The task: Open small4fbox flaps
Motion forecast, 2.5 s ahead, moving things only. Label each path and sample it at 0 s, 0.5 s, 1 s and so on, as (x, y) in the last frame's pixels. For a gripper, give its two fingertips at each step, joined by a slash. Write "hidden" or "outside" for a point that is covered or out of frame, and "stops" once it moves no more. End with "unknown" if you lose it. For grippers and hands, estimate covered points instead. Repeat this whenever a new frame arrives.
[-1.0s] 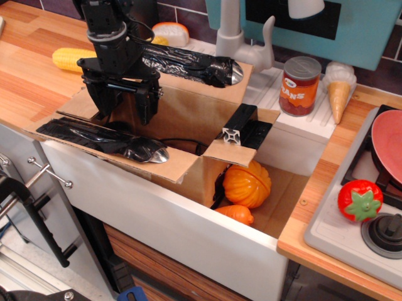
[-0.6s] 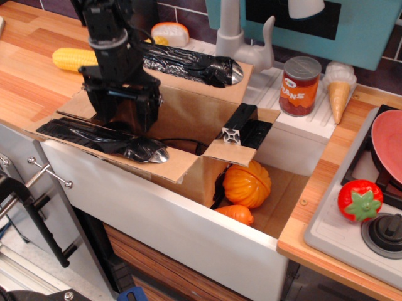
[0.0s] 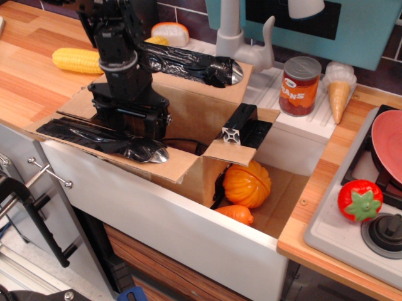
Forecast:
black robot gripper: (116, 142)/(153, 154) (108, 141)/(144, 154) (104, 130)/(138, 144) (92, 117)/(129, 131) (72, 102)/(106, 118) (54, 82)/(88, 101)

